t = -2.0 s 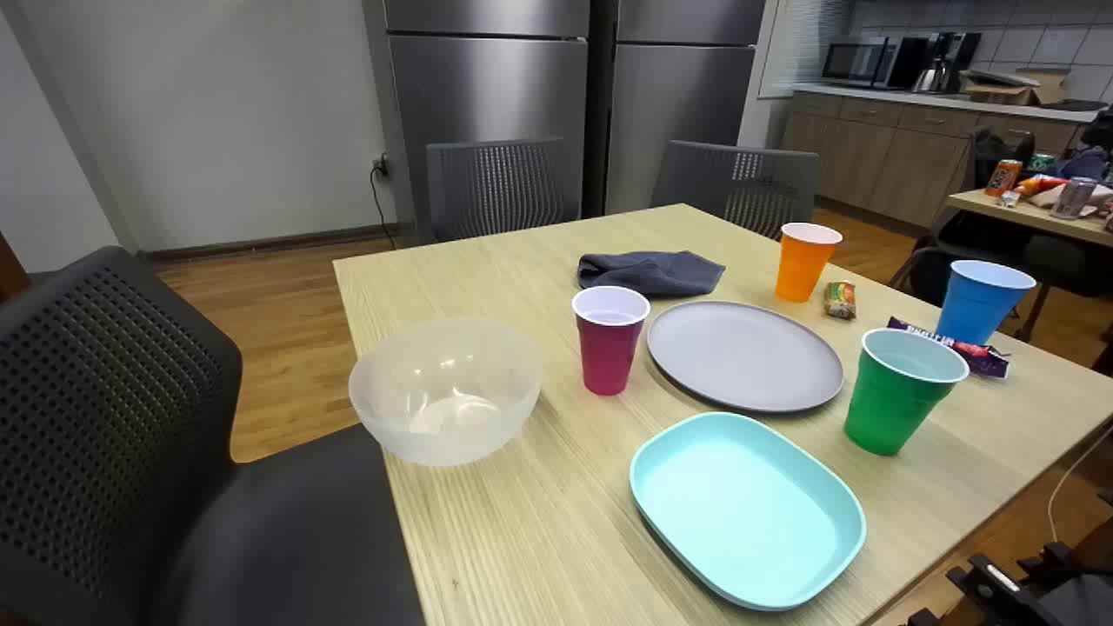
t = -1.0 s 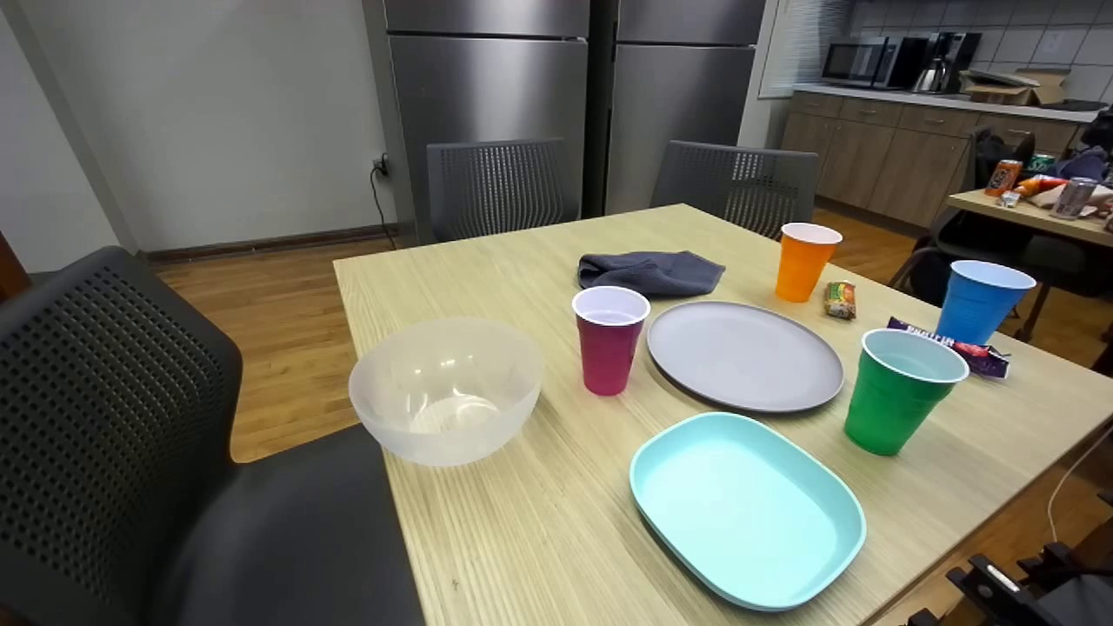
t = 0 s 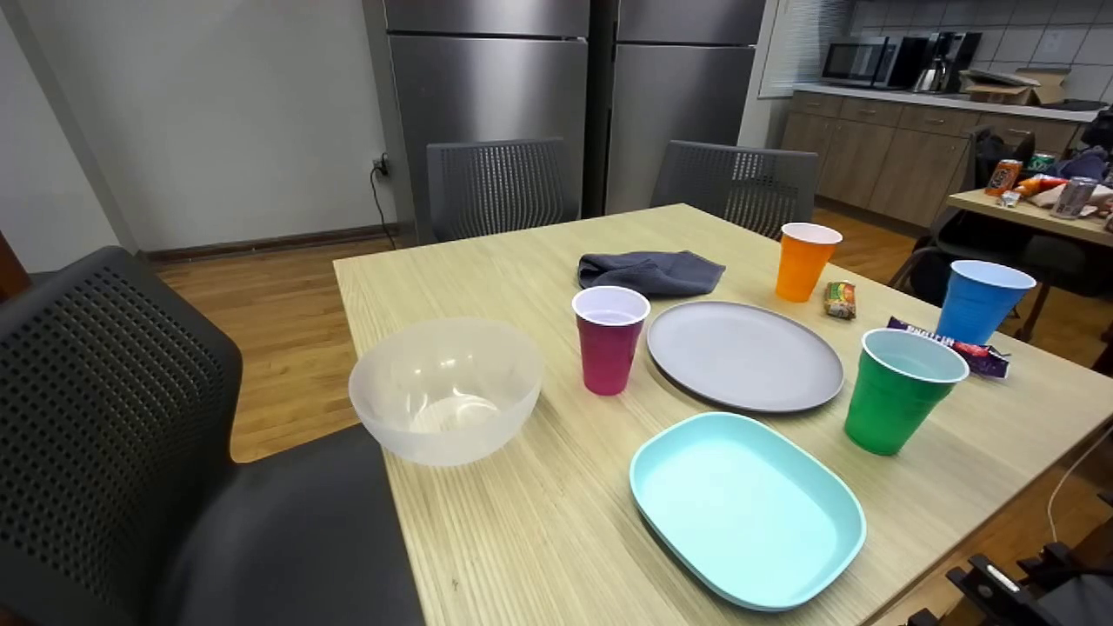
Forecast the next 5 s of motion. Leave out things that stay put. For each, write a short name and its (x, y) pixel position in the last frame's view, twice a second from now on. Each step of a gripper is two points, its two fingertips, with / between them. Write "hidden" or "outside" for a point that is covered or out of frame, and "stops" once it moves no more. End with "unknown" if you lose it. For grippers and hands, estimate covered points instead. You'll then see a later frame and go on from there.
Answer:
gripper: outside (976, 85)/(879, 65) (981, 181)/(878, 164) (983, 210)/(878, 194) (982, 210)/(877, 194) (954, 241)/(855, 226) (952, 301)/(852, 293) (933, 324)/(838, 320) (917, 344)/(826, 343) (904, 358)/(815, 358) (876, 372)/(834, 372)

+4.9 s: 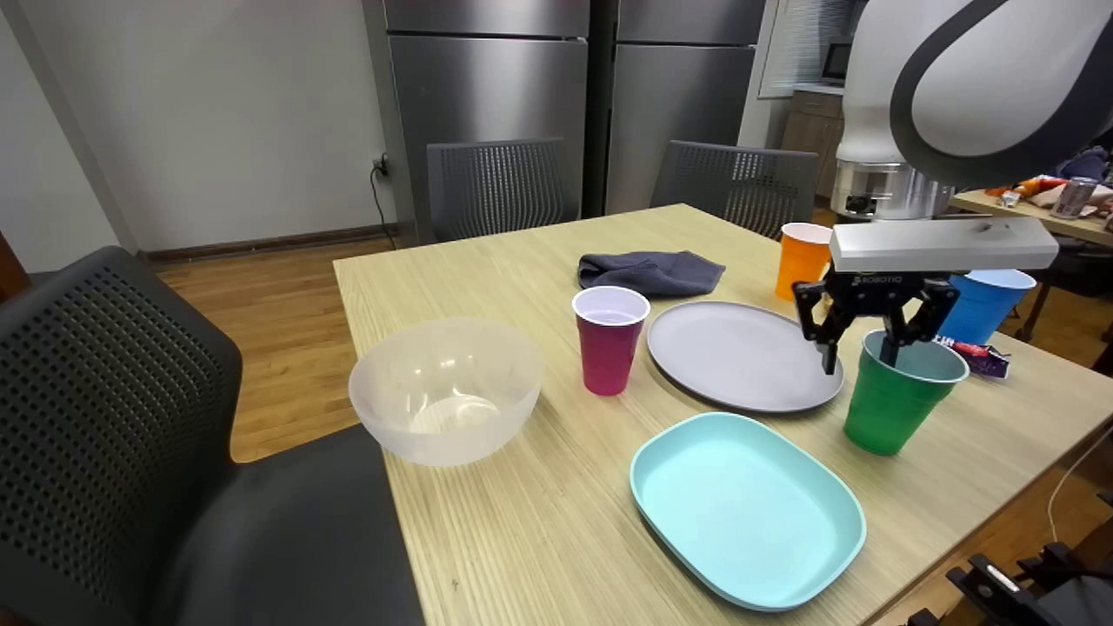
green plastic cup: (903, 391) (899, 388) (921, 393) (900, 348) (841, 298) (789, 262) (749, 248) (721, 258) (707, 269) (705, 281) (702, 289)
gripper: (883, 369)/(828, 370) (859, 372)/(855, 372) (878, 380)/(875, 380) (863, 335)/(859, 336) (804, 278)/(801, 278) (753, 239)/(750, 240) (716, 230)/(714, 230) (688, 244)/(686, 244) (680, 259)/(678, 259) (680, 270)/(677, 270) (689, 269)/(670, 273)

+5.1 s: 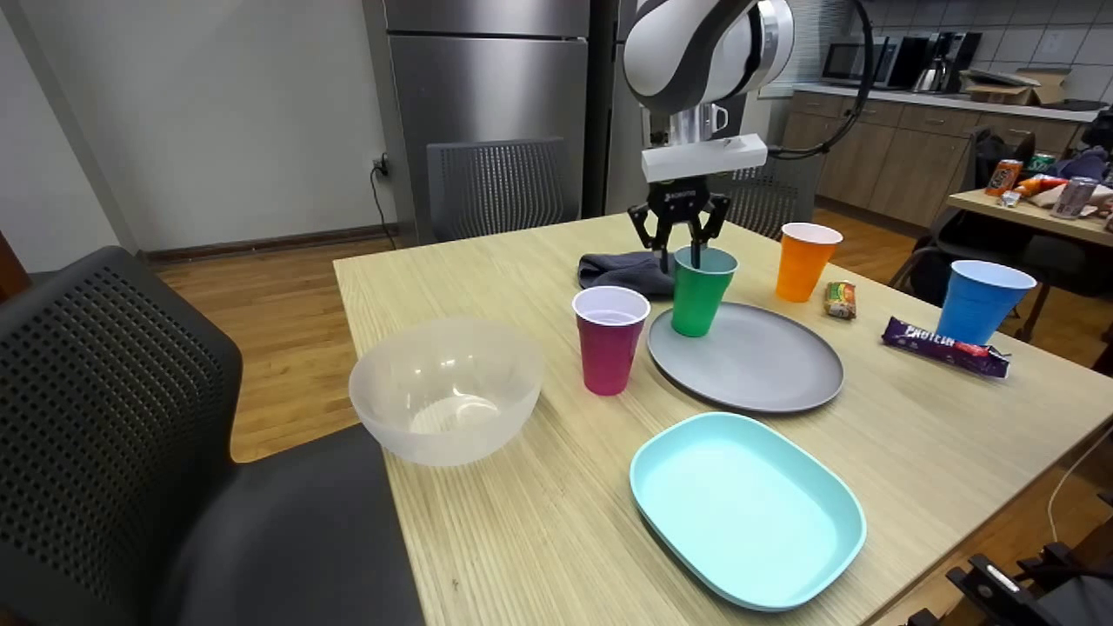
gripper: (694, 266)/(666, 271) (711, 232)/(655, 244) (706, 203)/(648, 214) (701, 215)/(639, 222) (706, 246)/(643, 255) (707, 244)/(644, 253) (707, 245)/(644, 254) (701, 255)/(639, 264) (681, 274)/(620, 286) (671, 306)/(612, 322) (647, 333)/(616, 343)

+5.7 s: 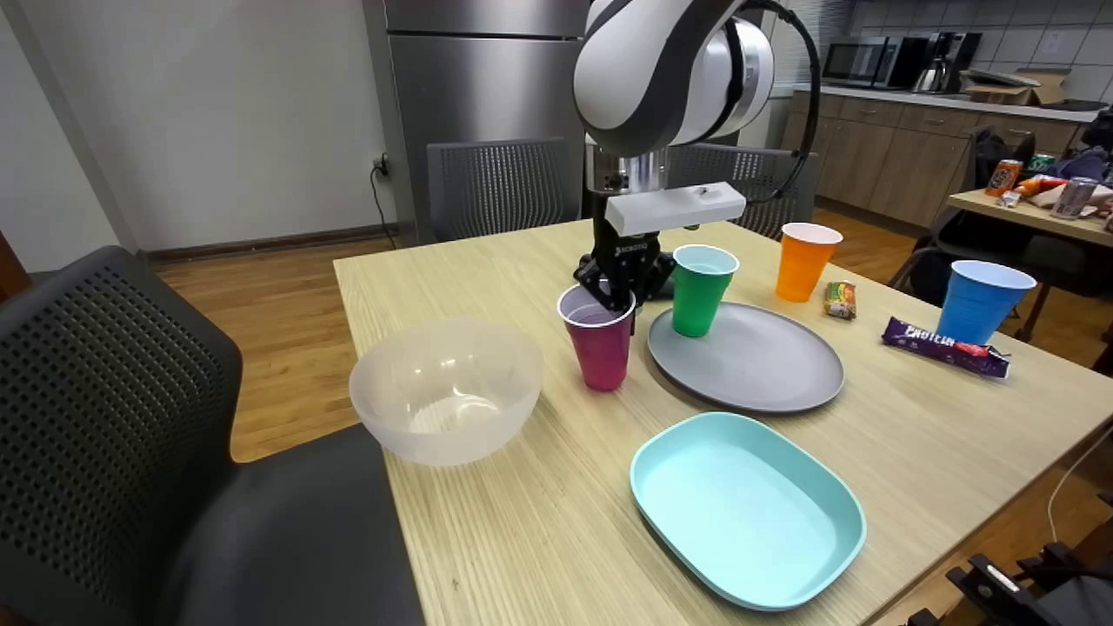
purple plastic cup: (598, 336) (593, 308) (622, 300) (656, 301) (688, 300) (703, 307) (706, 321) (712, 331) stops
gripper: (626, 333)/(624, 333) (618, 309)/(617, 309) (647, 302)/(645, 302) (678, 305)/(676, 305) (714, 304)/(713, 304) (730, 307)/(729, 307) (733, 322)/(732, 322) (738, 330)/(726, 331) (747, 302)/(700, 304) (751, 267)/(692, 269) (788, 237)/(735, 249)

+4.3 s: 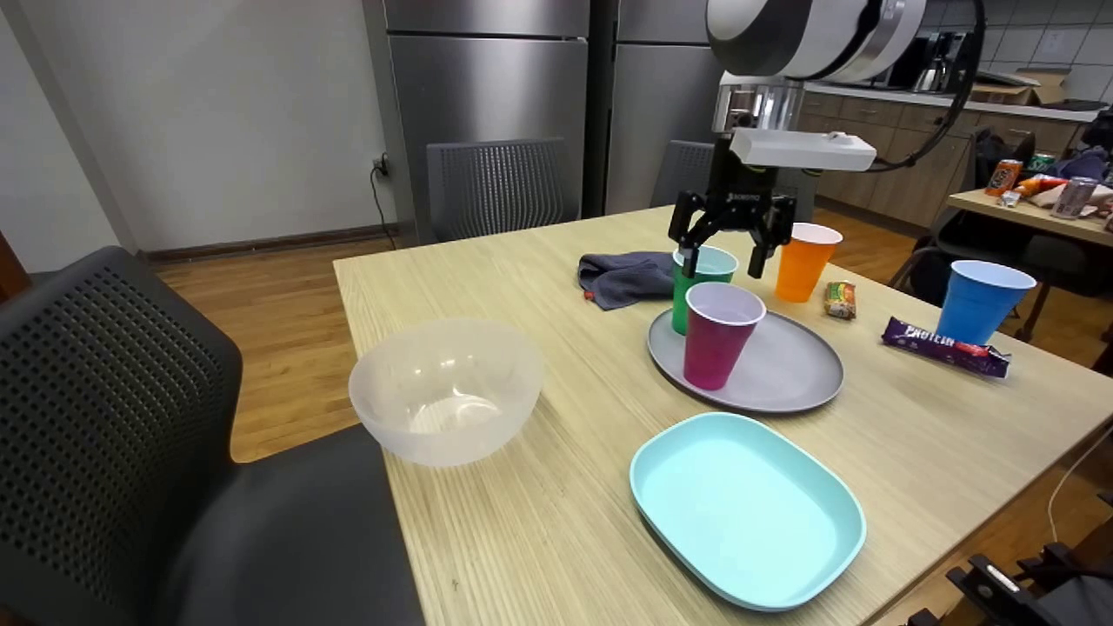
gripper: (751, 276)/(692, 278) (771, 247)/(715, 254) (811, 219)/(759, 234) (811, 218)/(759, 234) (812, 217)/(762, 234) (827, 211)/(787, 229) (834, 207)/(809, 225) (821, 215)/(810, 235) (809, 223)/(802, 243) (806, 231)/(801, 252) (810, 239)/(807, 253)

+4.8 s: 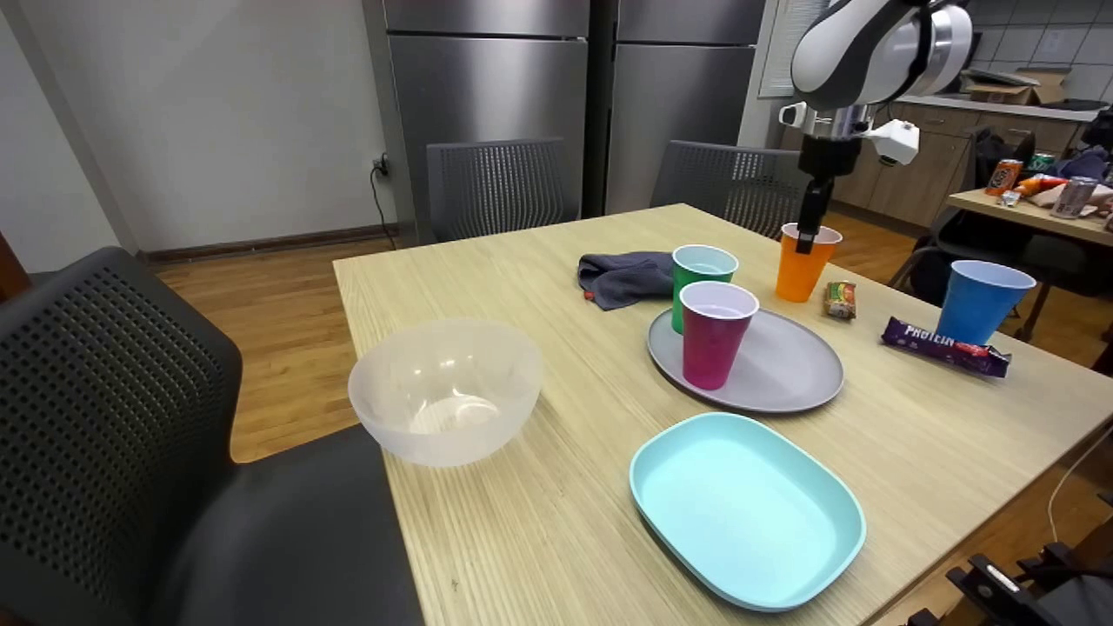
orange plastic cup: (805, 261) (805, 261) (807, 259) (807, 249) (813, 250) (819, 251) (819, 258) (810, 272) (801, 283) (794, 295) (790, 300)
gripper: (810, 233)/(805, 253) (809, 245)/(807, 252) (810, 247)/(810, 248) (811, 226)/(810, 228) (810, 206)/(809, 207) (819, 217)/(818, 218) (818, 237)/(817, 239) (804, 254)/(803, 255) (793, 261)/(792, 262) (787, 275)/(785, 276) (784, 280)/(782, 282)

